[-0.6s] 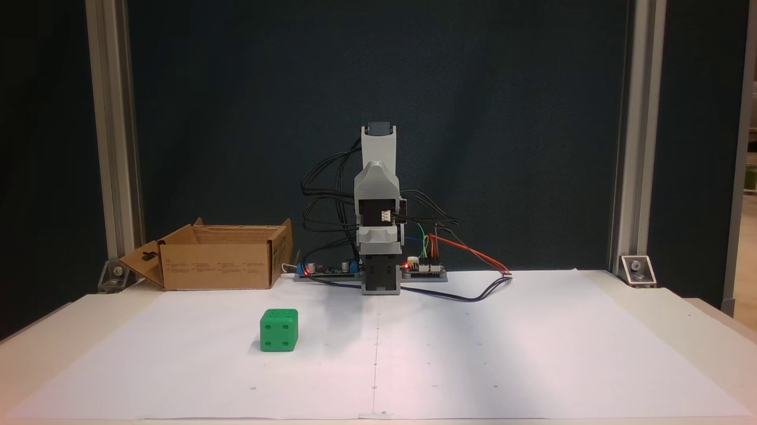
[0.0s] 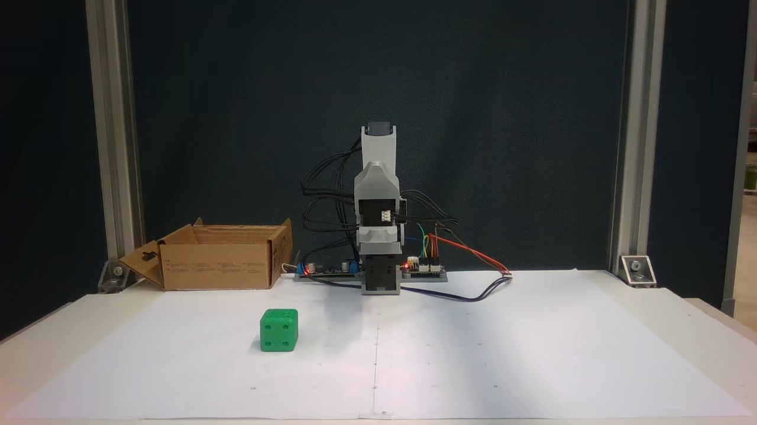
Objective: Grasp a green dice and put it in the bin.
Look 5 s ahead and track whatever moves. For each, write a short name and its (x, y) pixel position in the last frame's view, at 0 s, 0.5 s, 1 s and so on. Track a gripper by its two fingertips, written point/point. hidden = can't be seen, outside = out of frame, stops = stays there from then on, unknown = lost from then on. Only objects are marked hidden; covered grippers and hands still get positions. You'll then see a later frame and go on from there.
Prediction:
gripper: (385, 146)/(386, 193) (384, 155)/(384, 204) (357, 151)/(359, 204) (310, 172)/(326, 207) (312, 230)/(318, 235) (286, 277)/(293, 273) (264, 304)/(273, 297) (270, 331)/(278, 321) (252, 341)/(264, 333) (251, 353)/(263, 343) (252, 362)/(262, 352)

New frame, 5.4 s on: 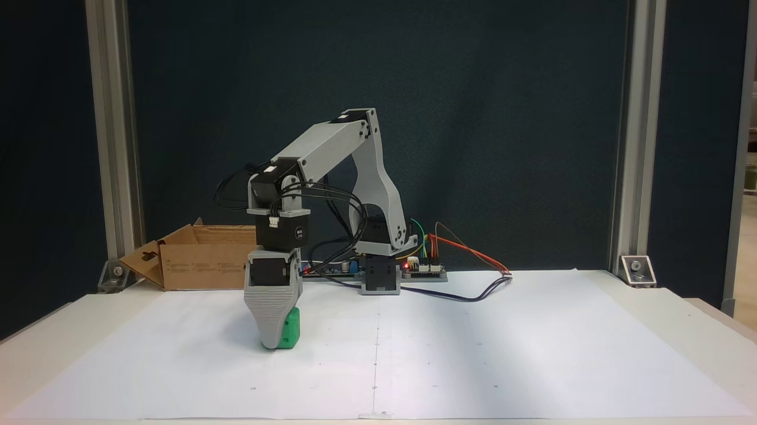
green dice: (280, 328) (263, 190) (216, 170) (218, 233) hidden hidden hidden hidden hidden hidden hidden
gripper: (252, 362)/(258, 357) (216, 174)/(228, 190) (168, 148)/(184, 163) (174, 222)/(192, 230) (143, 173)/(177, 196) (215, 79)/(242, 131) (368, 173)/(371, 218) (366, 257)/(370, 294) (372, 186)/(373, 235) (375, 120)/(374, 161) (375, 122)/(374, 163)

